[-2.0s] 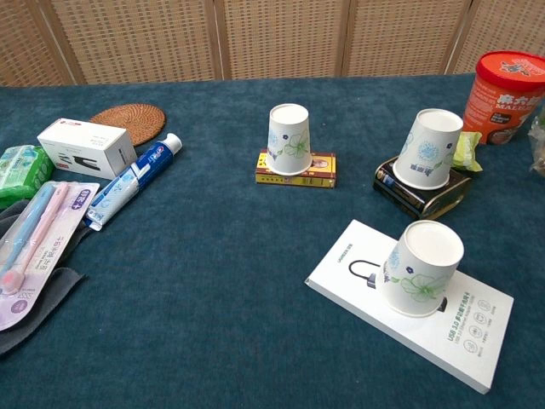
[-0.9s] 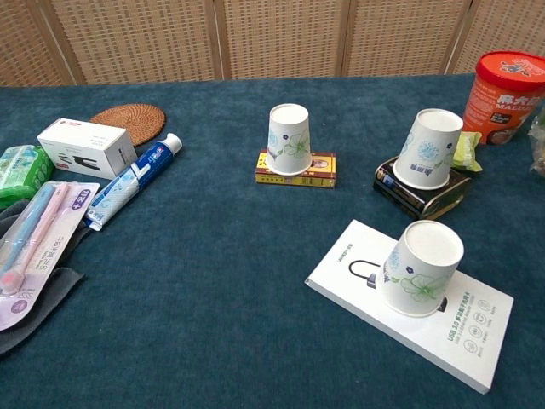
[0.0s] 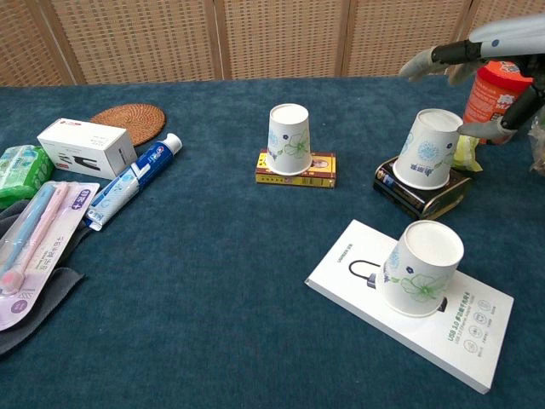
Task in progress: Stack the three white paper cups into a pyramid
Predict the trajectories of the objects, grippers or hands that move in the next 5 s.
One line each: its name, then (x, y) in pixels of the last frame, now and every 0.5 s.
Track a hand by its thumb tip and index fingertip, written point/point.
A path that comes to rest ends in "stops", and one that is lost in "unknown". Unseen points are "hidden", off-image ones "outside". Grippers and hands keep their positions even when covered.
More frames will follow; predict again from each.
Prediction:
white floral paper cup: (428, 149) (428, 149) (429, 152) (422, 153) (400, 153) (338, 167) (304, 180) (285, 192) (281, 199) (284, 213) (284, 214)
right robot hand: (458, 130)/(399, 75) (446, 158)/(395, 111) (442, 158)/(401, 131) (433, 156)/(396, 140) (413, 155)/(371, 138) (351, 170)/(309, 150) (313, 185)/(276, 166) (290, 197)/(258, 178) (285, 206)/(253, 186) (295, 210)/(255, 178) (309, 187)/(261, 145)

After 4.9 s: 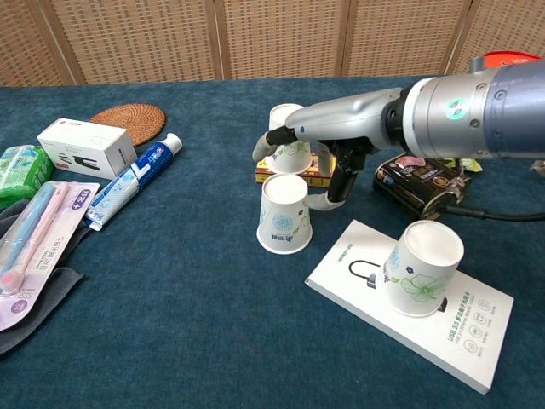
white floral paper cup: (420, 269) (420, 269) (420, 269) (420, 269) (420, 269) (420, 269) (420, 269) (420, 269) (420, 269) (421, 269) (431, 269)
right robot hand: (303, 201)/(255, 160) (330, 131)/(284, 86) (399, 64)/(362, 19) (471, 27)/(436, 7) outside outside outside outside outside outside outside
left robot hand: outside outside outside outside (77, 188)/(147, 115) (187, 222)/(257, 153) (284, 251)/(356, 183) (345, 271)/(419, 207) (394, 281)/(474, 221) (415, 278)/(478, 239) (427, 277)/(478, 250)

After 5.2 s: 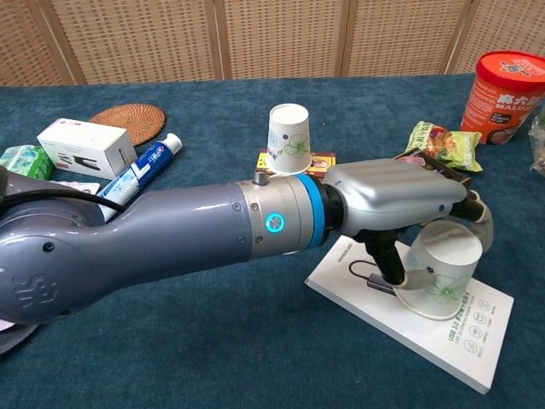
white floral paper cup: (438, 270) (422, 237) (360, 147) (226, 121) (118, 151) (140, 191) (174, 209) (206, 214) (218, 215) (221, 216) (221, 218)
left robot hand: (434, 278)/(485, 251) (416, 245)/(466, 211) (347, 153)/(402, 107) (209, 127)/(267, 84) (98, 155)/(153, 118) (124, 195)/(170, 165) (163, 212)/(202, 184) (196, 219)/(233, 191) (209, 220)/(245, 192) (213, 223)/(249, 196) (212, 226)/(248, 199)

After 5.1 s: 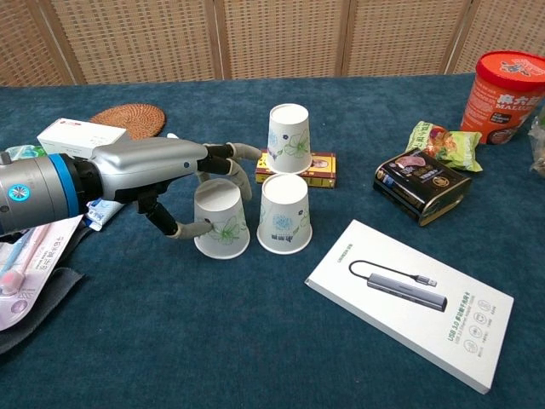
white floral paper cup: (289, 140) (289, 140) (289, 140) (289, 140) (289, 140) (289, 140) (289, 140) (289, 140) (289, 139) (292, 129) (275, 115)
left robot hand: (212, 227)/(248, 199) (214, 226)/(259, 184) (213, 221)/(263, 166) (206, 206)/(261, 147) (186, 145)/(241, 82) (209, 130)/(258, 74) (244, 130)/(285, 84) (277, 144)/(316, 101) (286, 136)/(313, 111) (288, 123)/(312, 102) (265, 106)/(296, 83)

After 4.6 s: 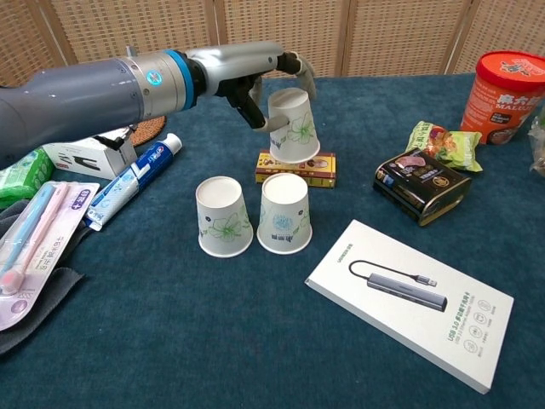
white floral paper cup: (293, 127) (270, 111) (253, 128) (242, 148) (239, 161) (239, 163) (244, 163) stops
left robot hand: (288, 120)/(313, 100) (260, 102)/(292, 79) (240, 116)/(280, 94) (227, 136)/(271, 116) (227, 153)/(272, 133) (227, 155)/(272, 136) (227, 152)/(283, 120) (225, 143)/(288, 98) (178, 120)/(246, 63) (54, 90)/(126, 18) outside

